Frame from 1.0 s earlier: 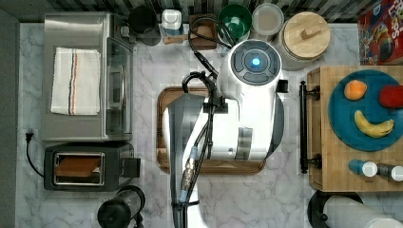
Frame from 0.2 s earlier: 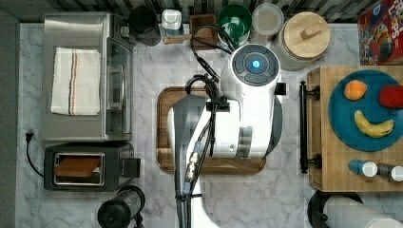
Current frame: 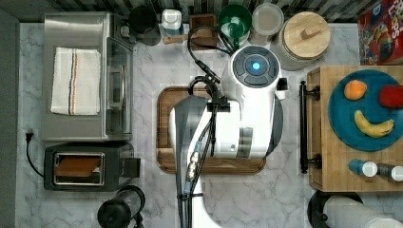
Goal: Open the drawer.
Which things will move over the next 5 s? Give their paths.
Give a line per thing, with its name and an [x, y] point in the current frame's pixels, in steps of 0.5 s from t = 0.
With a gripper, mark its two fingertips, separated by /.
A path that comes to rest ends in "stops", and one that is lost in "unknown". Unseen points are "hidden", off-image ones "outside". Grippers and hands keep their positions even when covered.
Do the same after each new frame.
gripper: [246, 113]/[220, 94] [274, 101]/[243, 94] [301, 104]/[270, 102] [312, 101]/[281, 102] [318, 101]/[287, 101] [325, 108]/[295, 108] [317, 115]/[290, 114] [314, 116]/[287, 116] [311, 121]/[285, 121] stops

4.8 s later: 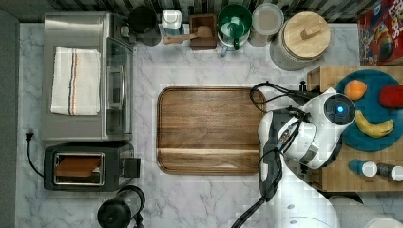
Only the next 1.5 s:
wooden drawer with black handle: [341, 128] [338, 128] [315, 128] [290, 128]
gripper: [310, 121]/[285, 119] [308, 121]/[282, 117] [281, 117]/[256, 114] [250, 114]/[225, 113]

